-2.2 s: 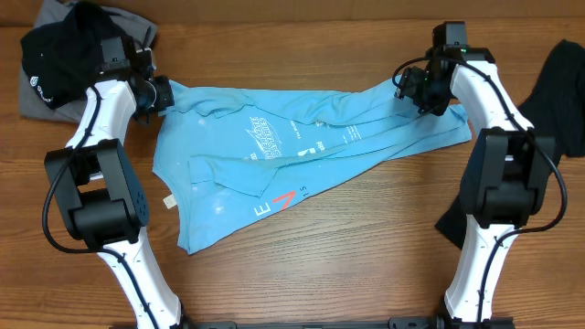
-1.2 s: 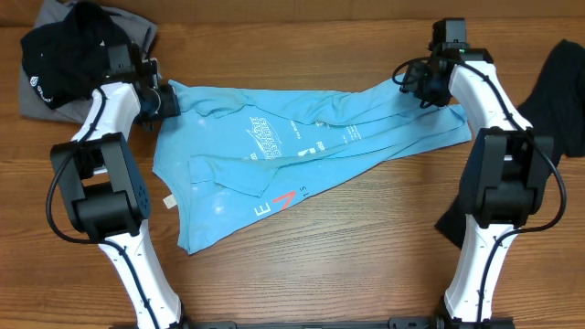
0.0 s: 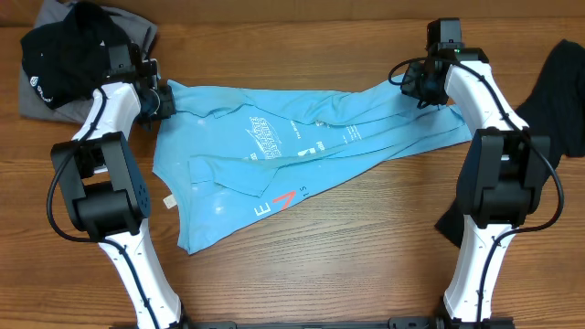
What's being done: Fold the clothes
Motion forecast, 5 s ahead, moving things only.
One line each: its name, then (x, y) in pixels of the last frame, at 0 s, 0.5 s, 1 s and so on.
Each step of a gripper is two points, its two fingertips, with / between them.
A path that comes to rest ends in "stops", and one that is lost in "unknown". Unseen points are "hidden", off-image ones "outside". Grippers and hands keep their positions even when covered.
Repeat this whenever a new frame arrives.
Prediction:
light blue t-shirt: (282, 148) (282, 148) (282, 148) (282, 148) (282, 148) (282, 148) (288, 150) (293, 152) (298, 155) (303, 158) (304, 159)
robot's left gripper: (161, 111)/(167, 110) (161, 112)/(168, 111) (163, 112)/(165, 112) (162, 110)/(162, 110) (159, 112)/(161, 111) (155, 104)/(156, 104) (154, 121)/(154, 121) (158, 141)/(158, 141) (177, 183)/(177, 183) (185, 217)/(186, 217) (185, 227)/(192, 225)
robot's right gripper: (409, 87)/(422, 92) (409, 90)/(421, 95) (415, 93)/(416, 93) (415, 92)/(415, 92) (416, 90)/(416, 90) (417, 85)/(417, 85) (443, 77)/(443, 77) (462, 71)/(463, 71) (470, 80)/(470, 80) (471, 88)/(471, 88) (462, 86)/(481, 97)

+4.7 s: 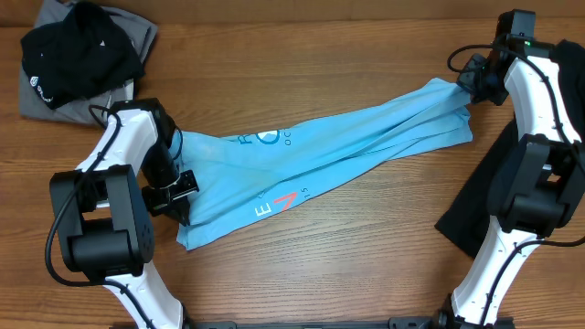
light blue t-shirt: (304, 159) (304, 159) (304, 159) (304, 159) (304, 159) (297, 155) (290, 147) stops
robot's left gripper: (187, 225)/(187, 225) (183, 228)/(195, 223) (199, 204)/(199, 204) (224, 190)/(224, 190) (223, 191)/(223, 190) (200, 179)/(200, 179) (182, 145)/(183, 145) (155, 117)/(173, 109) (150, 123)/(187, 106) stops
robot's right gripper: (471, 89)/(471, 89) (461, 85)/(484, 99) (457, 87)/(457, 87) (437, 98)/(437, 98) (431, 108)/(431, 108) (430, 117)/(430, 117) (426, 131)/(426, 131) (459, 104)/(469, 110) (442, 116)/(474, 131) (427, 125)/(454, 140) (418, 136)/(418, 136)

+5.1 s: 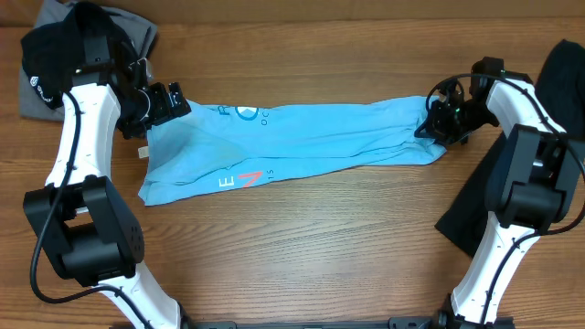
light blue t-shirt: (287, 143) (326, 142) (314, 142) (300, 142) (294, 142) (286, 142) (284, 143) stops
robot's right gripper: (419, 136)/(420, 137) (474, 141)/(474, 141) (429, 124)/(430, 124) (382, 132)/(383, 132) (356, 132)/(357, 132) (318, 138)/(319, 138) (301, 139)/(329, 143) (335, 107)/(339, 108) (311, 119)/(312, 119) (297, 127)/(298, 127) (325, 109)/(342, 112)

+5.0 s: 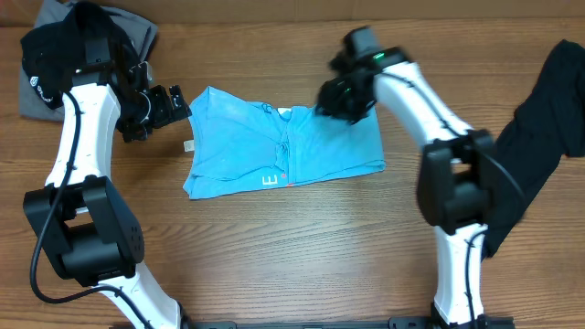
light blue t-shirt: (281, 143) (281, 143) (291, 143) (316, 143) (322, 143) (323, 143) (323, 143) (323, 143) (307, 142) (255, 137) (257, 132)
robot's left gripper: (152, 131)/(189, 113) (152, 131)/(190, 114) (153, 131)/(190, 114) (169, 129)/(203, 114) (210, 127)/(239, 116) (227, 140)/(255, 129) (239, 142)/(270, 134) (243, 136)/(261, 131) (257, 136)/(258, 136) (181, 132)/(181, 132) (223, 86)/(223, 86)
robot's right gripper: (318, 112)/(334, 115) (364, 138)/(365, 138) (377, 148)/(377, 148) (400, 145)/(409, 149) (412, 101)/(453, 120) (412, 102)/(453, 120) (412, 102)/(453, 120) (412, 102)/(452, 121) (411, 102)/(452, 121) (407, 100)/(447, 119) (367, 117)/(404, 130)

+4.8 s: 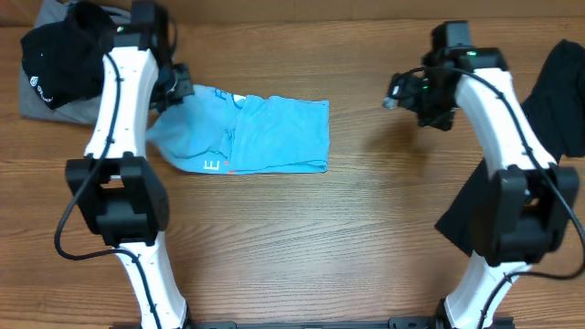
light blue t-shirt: (241, 132) (274, 133) (285, 133) (283, 134) (282, 134) (282, 134) (284, 134) stops
robot's left gripper: (178, 102)/(178, 102) (278, 101)/(279, 101) (309, 125)/(327, 128) (282, 81)/(319, 86) (250, 109)/(281, 103) (281, 115)/(293, 113) (303, 92)/(303, 92) (339, 102)/(366, 100) (290, 95)/(330, 90) (278, 132)/(320, 133) (277, 143)/(307, 143)
robot's right gripper: (383, 105)/(422, 121) (364, 121)/(401, 135) stops

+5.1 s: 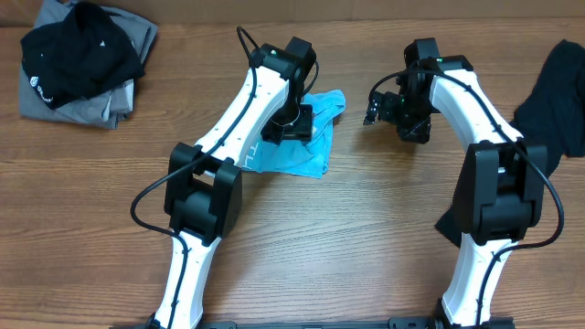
light blue t-shirt: (287, 133) (288, 133) (290, 134) (290, 135) (290, 135) (290, 135) (290, 135) (298, 133) (244, 103) (161, 58) (116, 41)
robot's left gripper: (281, 142)/(304, 142) (311, 154)/(312, 154) (322, 169)/(336, 172) (274, 108)/(309, 111) (233, 122)/(267, 115) (245, 136)/(276, 129) (248, 129)/(276, 120) (289, 137)/(293, 136) (206, 85)/(210, 84) (134, 39)/(139, 39) (73, 23)/(79, 22)
robot's right gripper: (365, 124)/(402, 138) (365, 123)/(402, 138) (365, 123)/(402, 138) (365, 122)/(401, 136) (387, 113)/(421, 131) (423, 116)/(455, 140) stops

